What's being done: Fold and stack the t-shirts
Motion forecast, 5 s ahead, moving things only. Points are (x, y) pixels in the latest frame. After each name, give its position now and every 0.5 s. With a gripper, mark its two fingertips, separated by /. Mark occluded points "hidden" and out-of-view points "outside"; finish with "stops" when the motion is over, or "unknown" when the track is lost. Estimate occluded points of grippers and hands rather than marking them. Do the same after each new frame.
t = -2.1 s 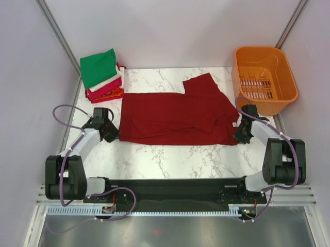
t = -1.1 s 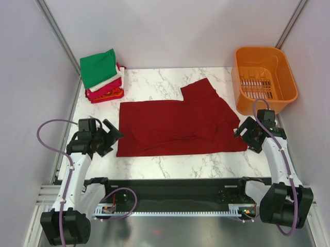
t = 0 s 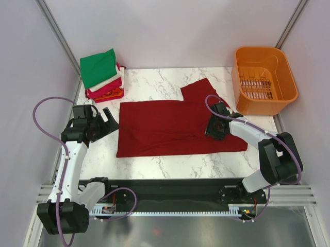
robot's left gripper: (104, 134)/(119, 126) (104, 134)/(119, 126) (103, 134)/(118, 126) (103, 134)/(118, 126) (103, 134)/(118, 126) (103, 134)/(118, 126) (118, 107)/(130, 102) (120, 103)/(130, 99) (118, 106)/(127, 103) (124, 104)/(124, 104) (126, 108)/(126, 108)
robot's right gripper: (206, 136)/(214, 139) (208, 137)/(213, 139) (208, 137)/(212, 139) (209, 138)/(212, 139) (209, 133)/(209, 133) (194, 111)/(208, 114) (191, 88)/(205, 91) (192, 100)/(207, 103) (192, 100)/(206, 102) (193, 102)/(207, 104) (194, 77)/(207, 80)

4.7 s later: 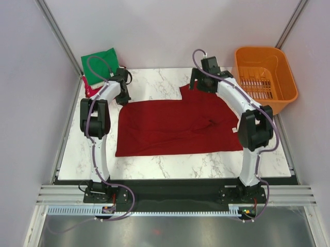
dark red t-shirt: (182, 123) (182, 123) (182, 123) (182, 123) (182, 123) (182, 127) (182, 133) (181, 137) stops
robot's left gripper: (124, 105)/(124, 105) (131, 110)/(131, 110) (131, 112)/(131, 112) (127, 107)/(127, 107) (126, 104)/(126, 104) (122, 112)/(122, 112) (119, 120)/(119, 120) (117, 130)/(117, 130) (108, 137)/(125, 134) (112, 130)/(126, 128) (115, 132)/(126, 129)
robot's right gripper: (191, 89)/(205, 91) (200, 84)/(213, 87) (199, 80)/(207, 82) (204, 80)/(204, 80) (207, 75)/(207, 75) (210, 90)/(210, 90) (218, 101)/(218, 101) (227, 125)/(227, 125) (215, 139)/(231, 145) (204, 129)/(219, 134) (198, 129)/(213, 133)

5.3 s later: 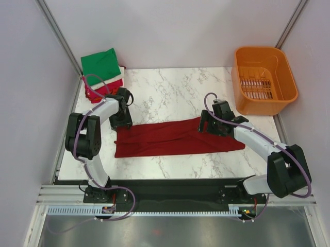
dark red t-shirt: (181, 137) (181, 137) (176, 135) (171, 133) (171, 133) (171, 133) (170, 133) (167, 131) (160, 122) (160, 121) (172, 125)
robot's left gripper: (117, 131)/(127, 128) (116, 131)/(126, 128) (117, 117)/(117, 117) (101, 117)/(113, 111) (115, 138)/(128, 132) (110, 139)/(123, 132) (108, 144)/(119, 136) (115, 138)/(115, 138) (123, 147)/(123, 147) (161, 160)/(161, 160) (181, 159)/(198, 158)
robot's right gripper: (198, 130)/(213, 133) (198, 132)/(213, 134) (199, 132)/(214, 133) (202, 131)/(218, 133) (206, 136)/(223, 137) (208, 142)/(225, 143) (207, 142)/(223, 144) (210, 142)/(212, 142) (195, 109)/(196, 109) (171, 83)/(184, 85) (201, 74)/(217, 78)

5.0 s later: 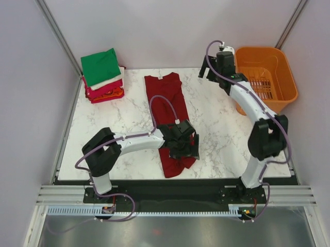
dark red t-shirt: (172, 125) (172, 125) (172, 125) (172, 125) (172, 126) (172, 131) (169, 120) (169, 115) stops
robot's left gripper: (182, 158)/(198, 158) (169, 153)/(185, 153) (157, 170)/(173, 171) (162, 171)/(170, 171) (166, 172)/(166, 172) (162, 178)/(162, 178) (158, 153)/(158, 153) (155, 131)/(155, 131) (139, 114)/(154, 112) (140, 111)/(147, 110) (150, 127)/(150, 127)
robot's right gripper: (200, 73)/(216, 77) (199, 142)/(215, 144) (199, 159)/(209, 162) (194, 162)/(199, 163) (194, 170)/(194, 170) (198, 172)/(198, 172) (191, 140)/(191, 140) (188, 122)/(188, 122) (179, 105)/(194, 106) (186, 112)/(192, 112) (181, 128)/(183, 128)

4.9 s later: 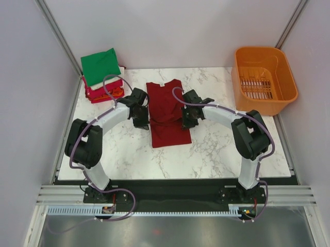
dark red t-shirt: (169, 114) (168, 113) (168, 113) (168, 113) (168, 114) (168, 115) (169, 123) (169, 120) (169, 116) (169, 113) (168, 112)
robot's left gripper: (148, 128)/(148, 128) (158, 111)/(158, 111) (143, 104)/(155, 101) (140, 147)/(153, 143) (149, 146)/(160, 141) (163, 143)/(163, 143) (157, 154)/(157, 154) (156, 136)/(156, 136) (157, 113)/(157, 113) (155, 103)/(155, 103) (145, 105)/(158, 99)
robot's right gripper: (183, 128)/(184, 128) (179, 105)/(180, 105) (186, 111)/(200, 114) (189, 138)/(201, 140) (181, 137)/(190, 138) (184, 141)/(184, 141) (188, 154)/(188, 154) (184, 131)/(184, 131) (185, 114)/(185, 114) (181, 102)/(181, 102) (175, 92)/(189, 96)

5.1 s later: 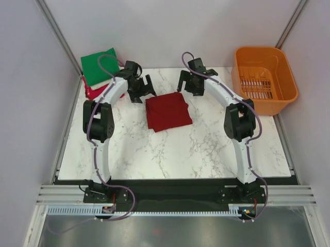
dark red t-shirt: (168, 112) (168, 112) (169, 111) (172, 108) (172, 108) (172, 108) (173, 108) (173, 108) (173, 108) (178, 106) (175, 102)
robot's left gripper: (143, 102)/(156, 96) (155, 92)/(155, 92) (155, 99)/(156, 99) (150, 99)/(151, 98) (156, 83)/(157, 82) (159, 95)/(160, 95) (148, 88)/(161, 84) (146, 109)/(158, 105) (154, 110)/(166, 107) (171, 107)/(171, 107) (170, 101)/(170, 101)
robot's right gripper: (179, 91)/(193, 95) (167, 94)/(167, 94) (175, 99)/(175, 99) (170, 93)/(178, 97) (178, 91)/(179, 92) (185, 98)/(185, 98) (182, 89)/(191, 95) (188, 92)/(198, 97) (190, 106)/(201, 112) (191, 111)/(201, 117) (190, 110)/(201, 116)

